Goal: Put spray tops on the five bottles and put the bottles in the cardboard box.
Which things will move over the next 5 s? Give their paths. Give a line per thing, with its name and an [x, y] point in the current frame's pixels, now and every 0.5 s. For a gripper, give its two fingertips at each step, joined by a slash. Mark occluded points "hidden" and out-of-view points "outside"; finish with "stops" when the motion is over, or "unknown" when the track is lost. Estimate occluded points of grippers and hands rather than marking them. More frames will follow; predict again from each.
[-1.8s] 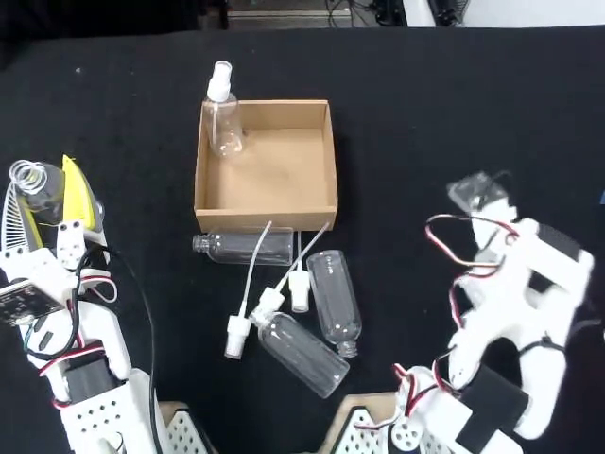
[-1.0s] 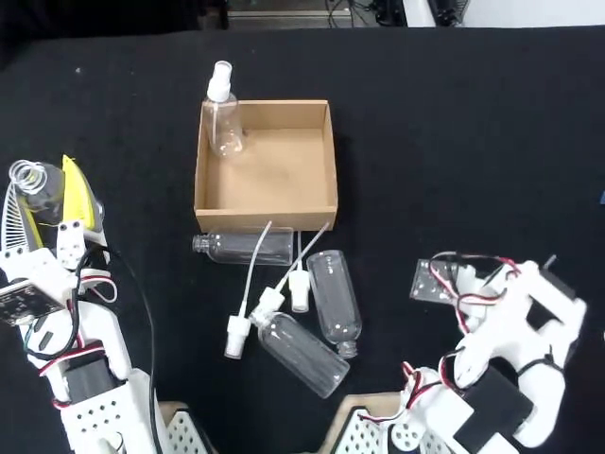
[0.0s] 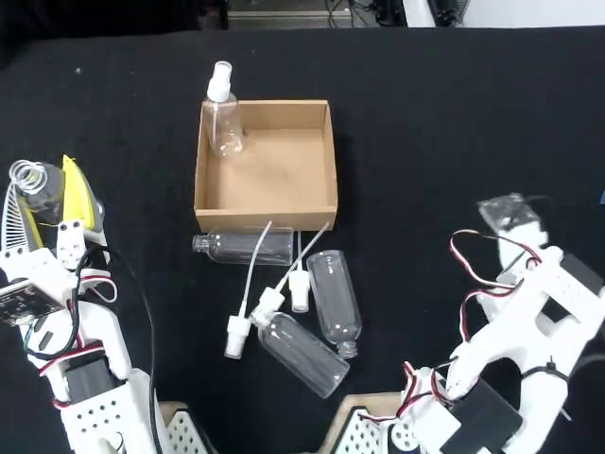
clear plastic bottle: [47, 193] [47, 193] [47, 193] [47, 193] [52, 192] [128, 185] [181, 188] [182, 188] [223, 197] stops
white spray top: [527, 364] [522, 362] [530, 364] [545, 369] hidden hidden hidden [461, 214] [454, 196] [485, 163] [324, 104]
left gripper: [14, 180]/[65, 156] [14, 180]/[65, 156] [14, 180]/[65, 156] [14, 180]/[65, 156] [19, 179]/[71, 156] [96, 164]/[153, 154] [147, 162]/[203, 158] [148, 162]/[204, 158] [194, 167]/[251, 174] stops
right gripper: [506, 350]/[525, 340] [502, 351]/[519, 338] [512, 351]/[531, 340] [532, 351]/[553, 344] [555, 315]/[577, 311] [507, 291]/[533, 285] [492, 278]/[520, 272] [438, 189]/[488, 187] [425, 174]/[482, 173] [457, 131]/[521, 142] [289, 95]/[353, 77]

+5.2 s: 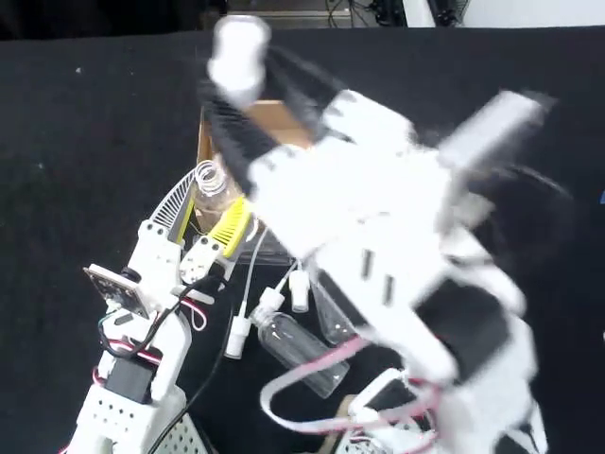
white spray top: [240, 78] [175, 66] [190, 113] [206, 159] [205, 159] [205, 164] [204, 173] [203, 171] [203, 170] [205, 170] [209, 172]
right gripper: [201, 80]/[265, 47] [138, 62]/[183, 26] [152, 100]/[207, 52] [166, 138]/[230, 78] [189, 128]/[211, 109] [189, 114]/[201, 103] [184, 154]/[196, 144] [265, 177]/[281, 171] [347, 201]/[366, 197] [379, 212]/[399, 209] [378, 214]/[397, 212]

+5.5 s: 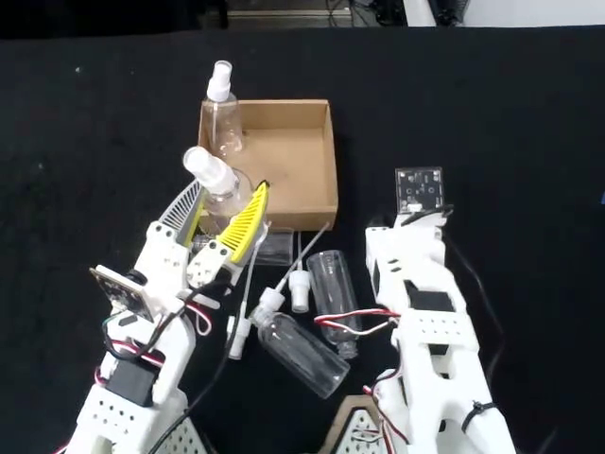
clear plastic bottle: [234, 205] [201, 182] [211, 159] [218, 150] [214, 151] [212, 151] [213, 145] [214, 143] [215, 146] stops
white spray top: [213, 174] [172, 149] [189, 120] [201, 110] [198, 114] [197, 115] [198, 107] [200, 102] [203, 104] stops
left gripper: [204, 176]/[265, 183] [159, 156]/[227, 150] [179, 130]/[235, 127] [192, 120]/[241, 119] [190, 123]/[235, 121] [188, 123]/[232, 120] [190, 117]/[233, 114] [193, 116]/[235, 114] [196, 118]/[236, 118] stops

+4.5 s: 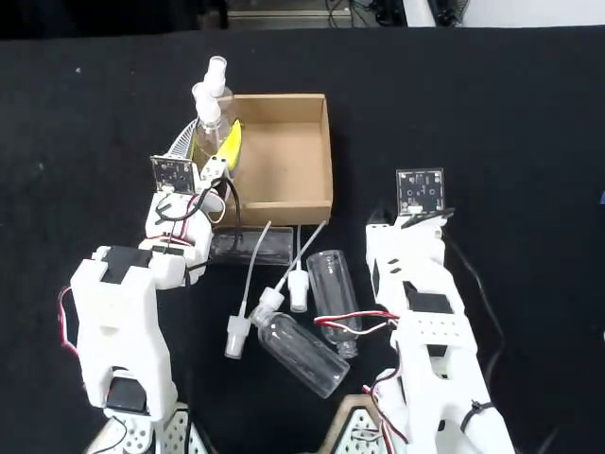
clear plastic bottle: [216, 149] [216, 149] [217, 150] [218, 152] [223, 158] [224, 157] [222, 158] stops
white spray top: [207, 106] [208, 106] [209, 107] [209, 112] [207, 124] [211, 121] [211, 121] [211, 121] stops
left gripper: [198, 118]/[238, 120] [198, 118]/[239, 120] [198, 118]/[241, 120] [197, 119]/[248, 122] [194, 121]/[261, 128] [192, 119]/[258, 128] [181, 135]/[248, 143] [156, 165]/[225, 169] [142, 182]/[207, 180] [154, 189]/[204, 189] [163, 192]/[199, 193]

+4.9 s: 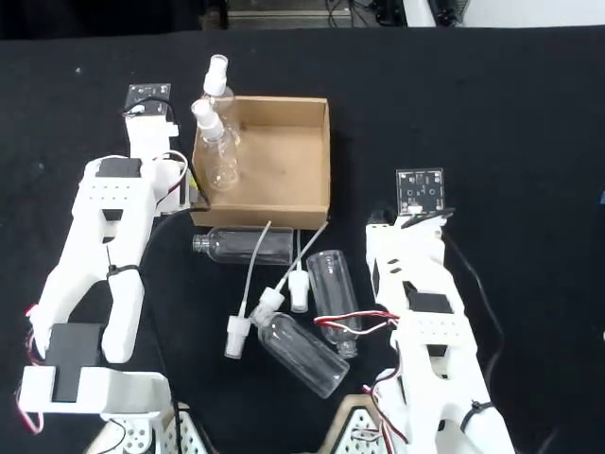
clear plastic bottle: [219, 160] [217, 166] [216, 167] [214, 171] [211, 175] [208, 179] [209, 179] [212, 184] [216, 187] [220, 189] [222, 190]
white spray top: [208, 123] [206, 130] [205, 131] [201, 136] [198, 140] [194, 144] [196, 143] [203, 148] [208, 151] [211, 154] [214, 155]
cardboard box: [261, 162] [259, 165] [259, 166] [258, 167] [257, 169] [255, 170] [256, 170] [259, 174] [263, 177] [266, 178] [268, 179]
clear bottle with spray top: [219, 108] [215, 113] [211, 116] [206, 120] [202, 125] [198, 129] [199, 128] [205, 130] [209, 132] stops
clear plastic bottle: [245, 246] [245, 246] [245, 247] [245, 249] [244, 251] [244, 253] [244, 253] [242, 257] [241, 260] stops
left gripper: [161, 192]/[198, 193] [170, 192]/[202, 191] [177, 194]/[205, 193] [182, 197]/[208, 196] [187, 200]/[211, 199] [192, 203]/[215, 202] [192, 203]/[215, 202] [196, 207]/[219, 206] [199, 208]/[221, 207] [204, 209]/[227, 208] [207, 208]/[231, 207]
right gripper: [379, 210]/[396, 209] [379, 210]/[396, 209] [379, 210]/[396, 209] [362, 206]/[378, 205] [345, 202]/[361, 200] [328, 199]/[343, 196] [326, 203]/[341, 201] [328, 211]/[343, 208] [330, 215]/[345, 212] [335, 213]/[351, 211] [338, 212]/[354, 209]

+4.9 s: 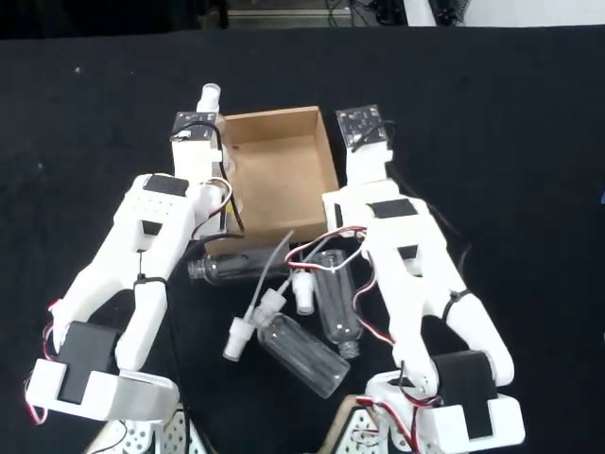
clear plastic bottle: [222, 190] [222, 190] [222, 190] [222, 190] [222, 190] [222, 190] [222, 190] [220, 189] [219, 181] stops
white spray top: [214, 155] [214, 155] [214, 155] [214, 155] [214, 155] [214, 155] [213, 156] [211, 156] [209, 148] stops
left gripper: [208, 210]/[232, 209] [201, 200]/[228, 200] [157, 203]/[185, 202] [110, 218]/[133, 208] [96, 222]/[115, 209] stops
right gripper: [338, 212]/[354, 209] [338, 212]/[354, 209] [347, 197]/[363, 193] [312, 199]/[328, 194] [250, 224]/[264, 217] [236, 220]/[249, 213] [228, 215]/[241, 208] [222, 208]/[234, 201] [217, 197]/[229, 191] stops

